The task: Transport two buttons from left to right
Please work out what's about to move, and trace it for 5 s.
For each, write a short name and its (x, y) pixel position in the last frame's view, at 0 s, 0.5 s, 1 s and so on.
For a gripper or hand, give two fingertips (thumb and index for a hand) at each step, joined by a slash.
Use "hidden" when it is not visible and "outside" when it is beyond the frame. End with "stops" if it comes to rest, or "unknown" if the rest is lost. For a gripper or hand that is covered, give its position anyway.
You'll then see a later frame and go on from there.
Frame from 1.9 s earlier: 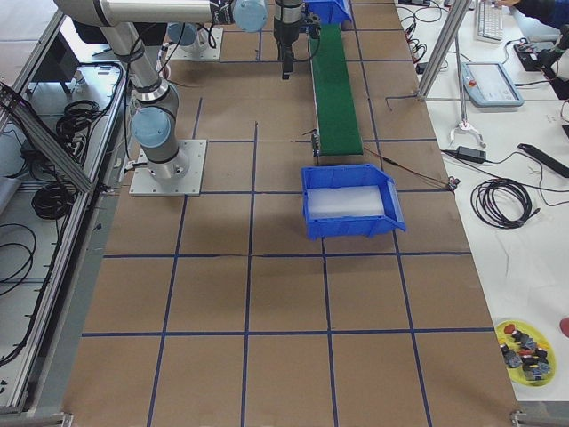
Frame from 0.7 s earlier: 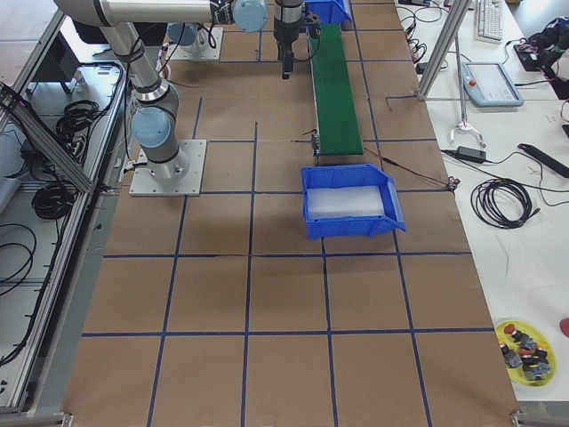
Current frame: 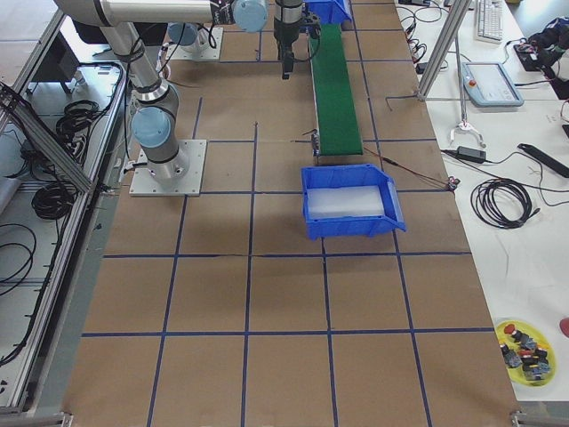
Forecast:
robot's left gripper: outside outside outside outside outside outside outside/(309, 5) (307, 2)/(308, 12) (305, 6)/(306, 15) (305, 10)/(305, 15) (308, 4)/(309, 8)

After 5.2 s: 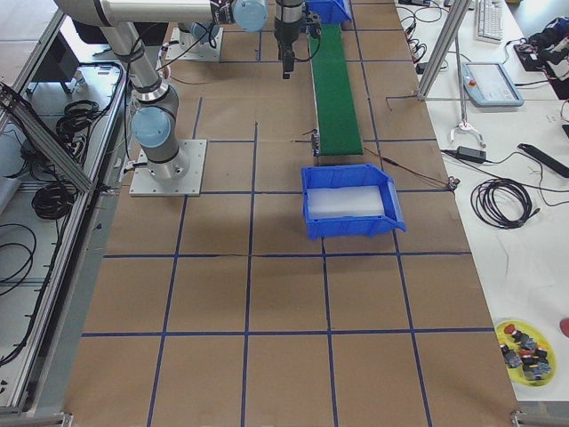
yellow-capped push button: hidden hidden hidden (331, 9) (329, 25) (328, 35) (327, 40) (327, 42) (327, 45) (328, 48) (328, 51)
robot's left gripper: outside outside outside (334, 11)/(335, 15) (332, 26)/(332, 31) (331, 37)/(331, 41) (330, 38)/(330, 42) (331, 27)/(334, 38) (327, 6)/(330, 17) outside outside

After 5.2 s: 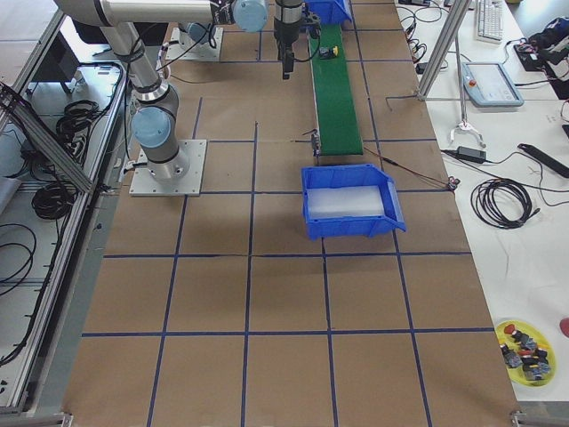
yellow-capped push button: (328, 52) (329, 56) (329, 59) (330, 62) (330, 65) (331, 69) (331, 72) (332, 75) (332, 79) (333, 83) (333, 86)
robot's left gripper: outside outside outside outside/(325, 6) (323, 4)/(323, 13) (322, 9)/(322, 13) (325, 1)/(325, 5) outside outside outside (329, 7)/(329, 12)

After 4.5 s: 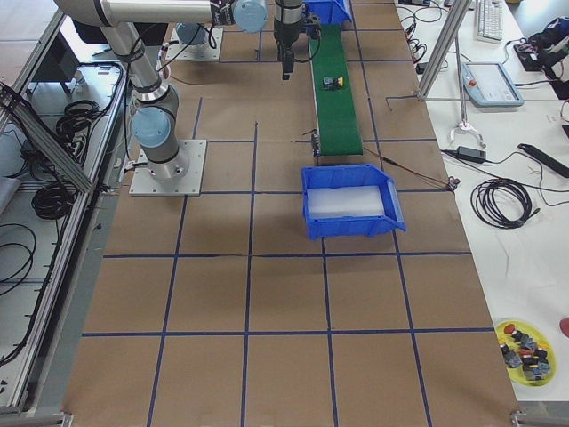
yellow-capped push button: (333, 83) (333, 86) (334, 90) (335, 93) (335, 97) (336, 101) (336, 105) (337, 109) (337, 113) stops
robot's left gripper: outside (329, 8)/(329, 12) (330, 19)/(329, 23) (331, 28)/(330, 32) (329, 28)/(329, 33) (329, 15)/(329, 26) outside/(325, 1) outside outside stops
robot's right gripper: (281, 62)/(286, 79) (280, 62)/(284, 80) (284, 65)/(288, 83) (309, 81)/(313, 98) (331, 87)/(335, 105) (333, 93)/(335, 110) (336, 94)/(339, 111) (335, 97)/(338, 114) (334, 101)/(336, 118) (333, 106)/(335, 123) (334, 112)/(335, 122)

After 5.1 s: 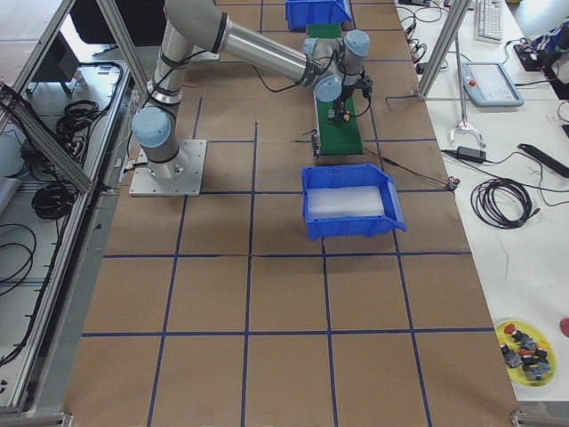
yellow-capped push button: (339, 116) (339, 106) (340, 109) (341, 151) (342, 193) (338, 200) (334, 204) stops
red-capped push button: hidden hidden hidden hidden (332, 64) (332, 67) (333, 70) (333, 72) hidden hidden (335, 85)
human hand: outside outside (553, 33)/(554, 38) (527, 40)/(524, 44) (501, 47)/(494, 50) (508, 54)/(501, 58) (518, 60)/(512, 66) (527, 62)/(521, 69) (533, 56)/(527, 61) (540, 49)/(532, 53) (543, 49)/(534, 52)
robot's right gripper: (334, 113)/(335, 122) (338, 100)/(338, 107) (336, 102)/(335, 111) (334, 148)/(335, 158) (337, 191)/(340, 202) (332, 197)/(335, 207) (328, 201)/(331, 211) (325, 203)/(328, 214) (329, 193)/(335, 214) (337, 171)/(346, 192) (339, 120)/(345, 138)

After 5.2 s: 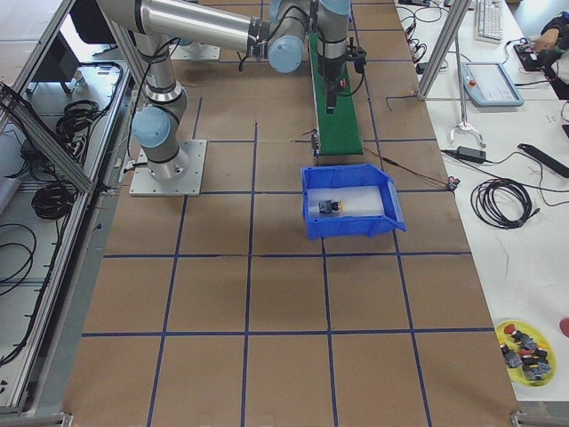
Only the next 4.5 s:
red-capped push button: (335, 85) (336, 88) (337, 92) (338, 95) (338, 98) (338, 101) (339, 105) (339, 107) stops
robot's right gripper: (328, 96)/(330, 113) (317, 79)/(316, 96) (314, 81)/(314, 98) (316, 81)/(316, 99) (325, 86)/(326, 103) (330, 93)/(331, 111) (335, 93)/(336, 110) (336, 97)/(337, 114) (334, 102)/(335, 119) (330, 109)/(331, 117)

